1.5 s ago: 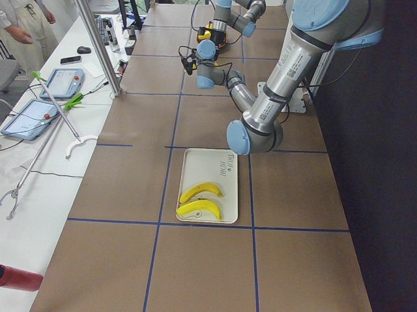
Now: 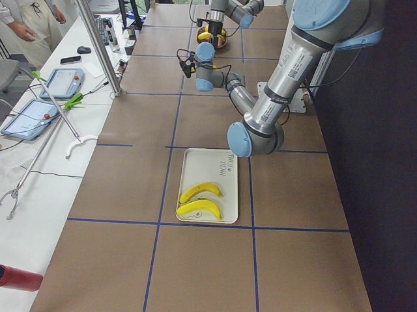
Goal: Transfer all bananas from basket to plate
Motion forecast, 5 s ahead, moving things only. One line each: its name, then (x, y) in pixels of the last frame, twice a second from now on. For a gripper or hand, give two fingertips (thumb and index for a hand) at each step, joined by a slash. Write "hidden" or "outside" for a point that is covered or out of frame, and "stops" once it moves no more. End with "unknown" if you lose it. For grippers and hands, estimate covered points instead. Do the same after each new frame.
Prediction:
yellow banana: (203, 67) (203, 90) (203, 113) (201, 138) (200, 161) (202, 175) (203, 179) stops
human hand on the left: (33, 33)/(35, 40) (31, 36)/(33, 43) (28, 39)/(31, 45) (27, 43)/(29, 49) (27, 48)/(29, 54) (26, 55)/(28, 61) outside outside outside outside outside
human hand on the right: (59, 20)/(63, 23) (57, 20)/(61, 24) (55, 21)/(59, 24) (50, 21)/(54, 25) (41, 23)/(46, 27) (31, 24)/(35, 28) (33, 31)/(37, 35) (39, 40)/(45, 43) (44, 34)/(50, 36) (49, 27)/(54, 30) (54, 29)/(59, 31)
robot's left gripper: (197, 72)/(194, 67) (192, 87)/(189, 82) (198, 113)/(194, 108) (196, 147)/(192, 143) (193, 169)/(190, 164) (194, 183)/(190, 175) (191, 178)/(183, 161) (186, 162)/(179, 144) (186, 157)/(179, 140) stops
robot's right gripper: (212, 58)/(209, 57) (205, 43)/(204, 42) (203, 38)/(202, 34) (204, 33)/(201, 28) (204, 33)/(201, 27) (204, 33)/(201, 28) (205, 32)/(202, 27) (210, 31)/(207, 24) (215, 31)/(212, 24) (217, 35)/(215, 29) (217, 36)/(215, 31)

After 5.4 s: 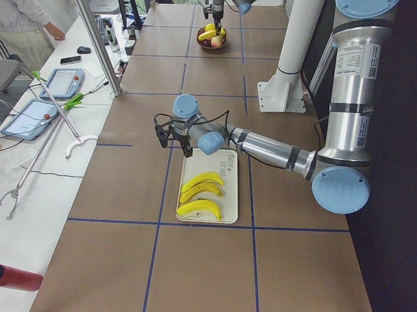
yellow banana: (210, 34) (205, 36) (200, 37) (197, 40) (200, 49) (202, 58) (205, 66) (206, 67) (206, 67) (204, 97) (201, 130)
human hand on the left: outside outside outside outside outside outside outside (21, 50)/(18, 56) (15, 58)/(13, 64) outside outside
human hand on the right: (57, 38)/(63, 40) (54, 30)/(60, 35) (51, 23)/(57, 31) (47, 19)/(53, 29) (43, 24)/(45, 33) (39, 29)/(38, 36) (33, 33)/(30, 39) (12, 27)/(16, 32) (10, 31)/(14, 37) (18, 34)/(21, 39) (26, 36)/(28, 42)
robot's left gripper: (185, 155)/(178, 137) (187, 153)/(180, 136) (194, 138)/(189, 122) (196, 112)/(192, 96) (200, 88)/(195, 73) (198, 76)/(191, 61) (199, 76)/(191, 62) (200, 75)/(195, 66) (197, 75)/(194, 70) (189, 97)/(186, 92) (188, 138)/(185, 133)
robot's right gripper: (217, 36)/(216, 33) (214, 31)/(213, 28) (206, 30)/(205, 28) (203, 42)/(202, 41) (203, 58)/(202, 57) (208, 69)/(207, 68) (214, 73)/(213, 72) (215, 72)/(214, 72) (215, 61)/(213, 60) (207, 51)/(207, 48) (203, 46)/(202, 40)

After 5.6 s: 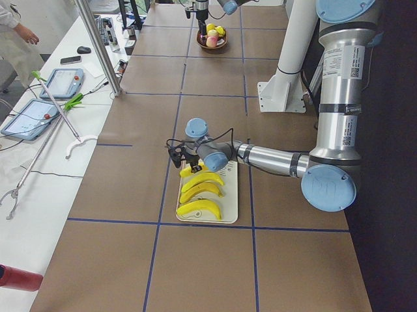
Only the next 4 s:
human hand on the left: outside outside outside (30, 36)/(30, 42) (30, 38)/(31, 44) (30, 40)/(31, 46) (29, 46)/(31, 52) (26, 58)/(28, 64) (24, 64)/(26, 70)
human hand on the right: (36, 38)/(36, 44) (35, 38)/(35, 43) (32, 33)/(33, 39) (26, 22)/(29, 27) (28, 20)/(31, 25) (30, 19)/(34, 23) (32, 22)/(36, 25) (35, 28)/(39, 32) (36, 32)/(40, 35)
robot's left gripper: (192, 171)/(189, 164) (191, 183)/(186, 166) (183, 196)/(185, 177) (183, 220)/(190, 199) (187, 228)/(193, 205) (188, 228)/(193, 204) (194, 232)/(199, 208) stops
robot's right gripper: (203, 41)/(201, 34) (202, 36)/(199, 29) (203, 23)/(198, 16) (205, 10)/(200, 4) (211, 4)/outside (211, 1)/outside stops

